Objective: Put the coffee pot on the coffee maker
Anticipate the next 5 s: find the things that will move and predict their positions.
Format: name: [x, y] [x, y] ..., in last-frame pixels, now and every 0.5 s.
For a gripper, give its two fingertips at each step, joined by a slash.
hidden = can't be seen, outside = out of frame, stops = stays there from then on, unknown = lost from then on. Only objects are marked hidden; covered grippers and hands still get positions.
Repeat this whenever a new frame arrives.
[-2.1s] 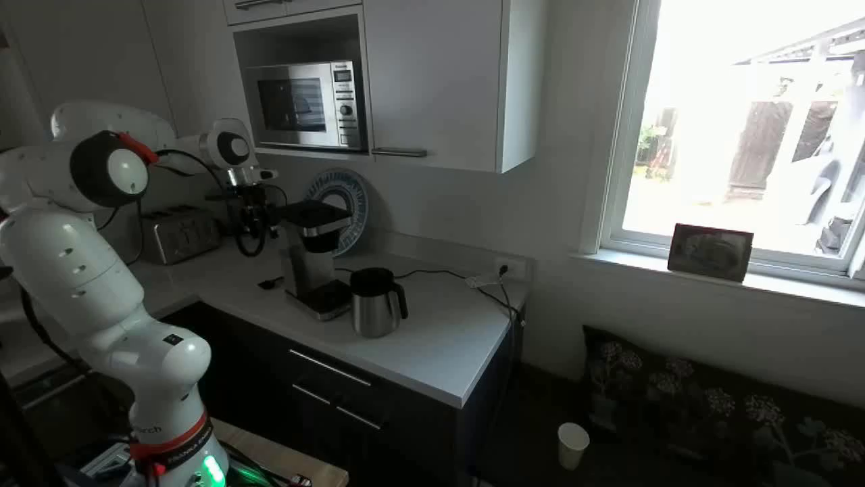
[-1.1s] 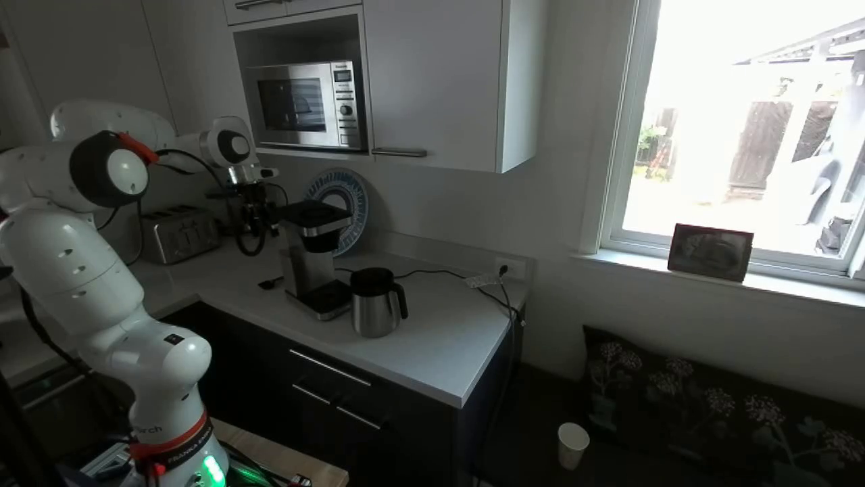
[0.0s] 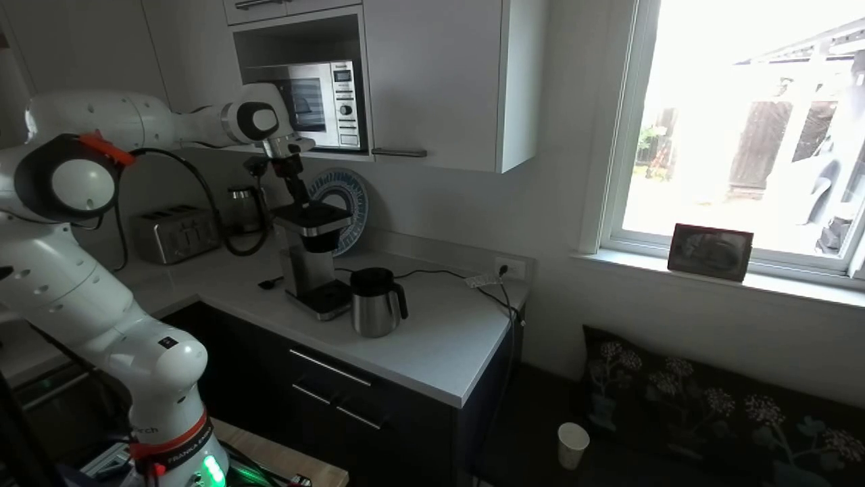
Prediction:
gripper: [310, 215]/[302, 208] [326, 213]/[324, 205] [358, 223]/[365, 214] [350, 244]/[365, 239] [361, 266]/[375, 255] [361, 264]/[375, 254] [375, 289]/[385, 278] [383, 300]/[392, 287] [388, 299]/[399, 284] stops

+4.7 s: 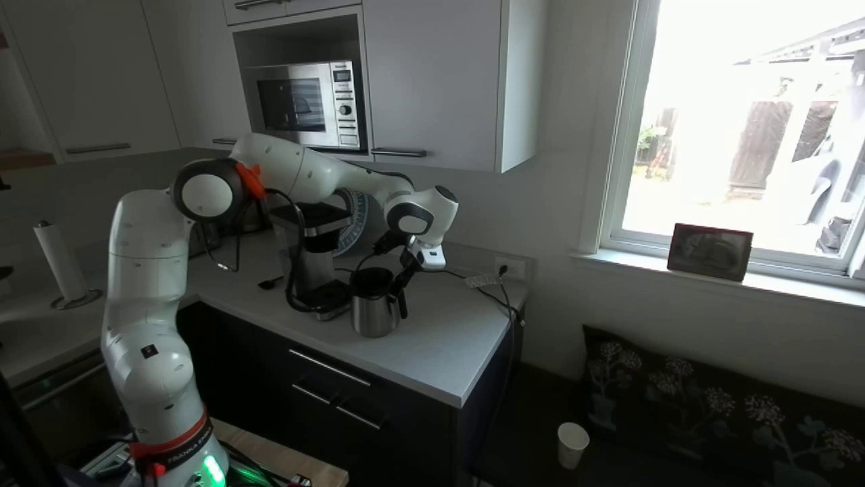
gripper: [392, 303]/[403, 288] [391, 301]/[401, 285] [390, 299]/[396, 290] [389, 297]/[396, 287] [388, 297]/[397, 284] [391, 295]/[394, 289] [390, 294]/[394, 289] [386, 290]/[390, 284] [380, 287]/[385, 281] [380, 286]/[385, 281] [378, 280]/[383, 274]

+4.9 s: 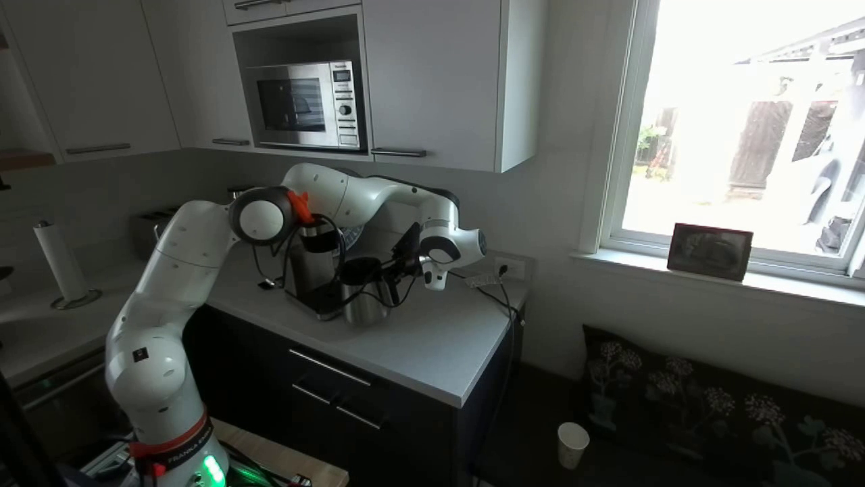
steel coffee pot with black handle: [365, 291] [362, 286] [357, 281] [350, 281] [348, 282] [345, 283] [344, 282] [341, 279] [336, 276] [331, 275] [329, 275]
gripper: [378, 281]/[383, 275] [376, 276]/[380, 270] [371, 273]/[375, 267] [365, 272]/[370, 267] [359, 272]/[363, 267] [359, 273]/[363, 268] [359, 272]/[364, 266] [357, 270]/[361, 265] [350, 267]/[356, 263] [343, 267]/[348, 262] [340, 266]/[345, 261]

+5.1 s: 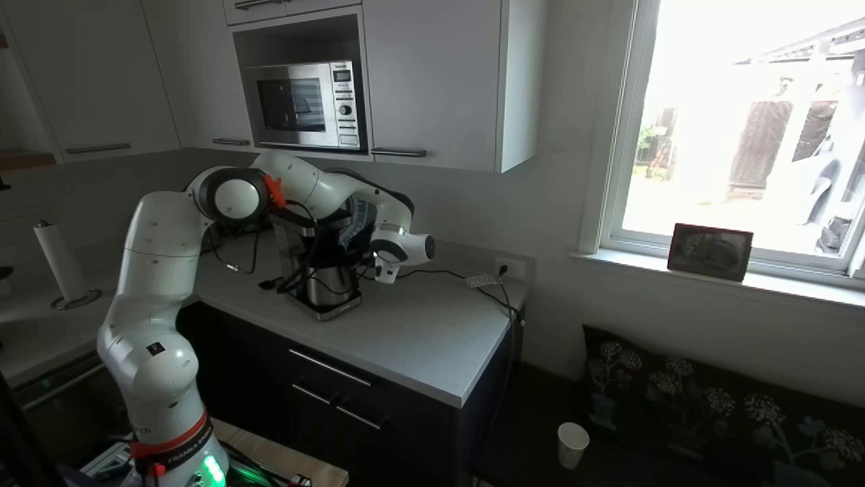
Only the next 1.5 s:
gripper: [339, 266]/[346, 260] [338, 265]/[354, 250] [358, 280]/[367, 261] [384, 270]/[386, 246]

